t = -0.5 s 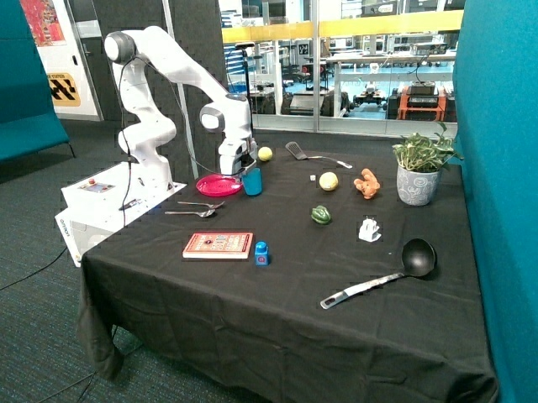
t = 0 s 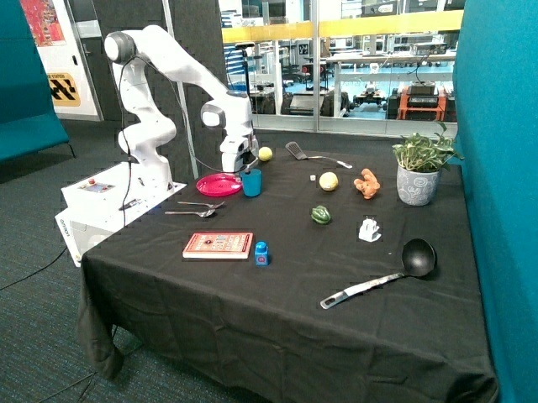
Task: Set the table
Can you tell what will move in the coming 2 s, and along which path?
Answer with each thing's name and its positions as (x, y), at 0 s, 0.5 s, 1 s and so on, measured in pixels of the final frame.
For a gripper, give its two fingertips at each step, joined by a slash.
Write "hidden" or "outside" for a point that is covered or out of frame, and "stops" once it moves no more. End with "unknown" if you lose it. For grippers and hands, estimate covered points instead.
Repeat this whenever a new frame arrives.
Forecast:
gripper: (241, 181)/(248, 175) (245, 178)/(252, 171) (243, 173)/(250, 167) (237, 165)/(244, 160) (230, 161)/(236, 156)

